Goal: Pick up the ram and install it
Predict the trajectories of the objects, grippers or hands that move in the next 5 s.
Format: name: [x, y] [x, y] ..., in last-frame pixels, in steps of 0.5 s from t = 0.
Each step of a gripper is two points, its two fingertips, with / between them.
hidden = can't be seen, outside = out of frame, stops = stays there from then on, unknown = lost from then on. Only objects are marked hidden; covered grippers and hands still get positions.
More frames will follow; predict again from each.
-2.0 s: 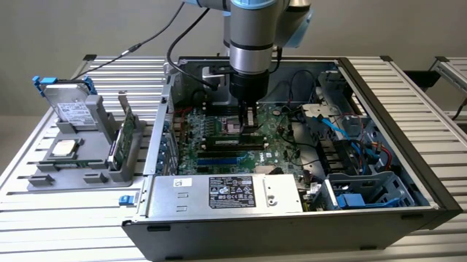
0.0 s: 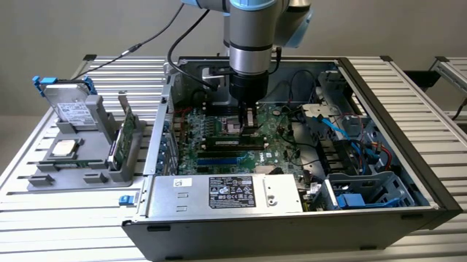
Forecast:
gripper: [244, 139]/[244, 140] [244, 139]/[244, 140] [244, 139]/[244, 140] [244, 139]/[244, 140] [244, 139]/[244, 140] [244, 140]/[244, 141] [244, 140]/[244, 141] [244, 137]/[245, 143] [243, 132]/[245, 142] [239, 128]/[240, 138] [233, 128]/[234, 138]

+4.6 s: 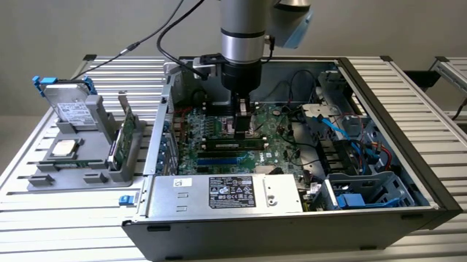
gripper: [237, 128]/[239, 138] [233, 128]/[234, 138] [233, 131]/[234, 135] [234, 133]/[234, 133] [234, 133]/[234, 133] [234, 133]/[234, 133] [235, 134]/[235, 134] [235, 136]/[235, 136] [234, 139]/[234, 139] [234, 141]/[234, 141] [234, 136]/[234, 136]

